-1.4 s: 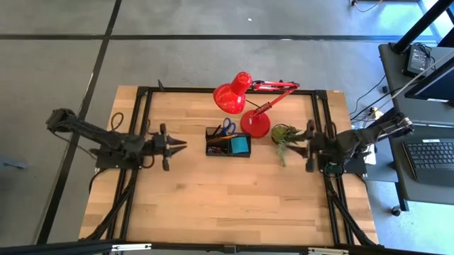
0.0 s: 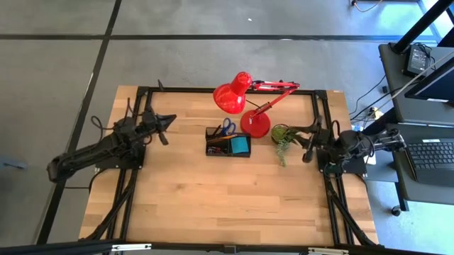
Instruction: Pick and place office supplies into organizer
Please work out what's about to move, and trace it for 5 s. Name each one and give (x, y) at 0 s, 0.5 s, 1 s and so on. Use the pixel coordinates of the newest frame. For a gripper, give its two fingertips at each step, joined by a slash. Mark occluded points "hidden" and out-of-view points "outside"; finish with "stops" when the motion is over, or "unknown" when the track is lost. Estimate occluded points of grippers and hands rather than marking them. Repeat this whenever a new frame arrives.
robot's right gripper: (290, 134)/(292, 128) (291, 126)/(294, 120) (291, 124)/(293, 118) (291, 120)/(294, 115) (292, 118)/(295, 113) (291, 120)/(294, 115) (291, 120)/(294, 114) (290, 120)/(293, 115) (294, 113)/(297, 109) stops

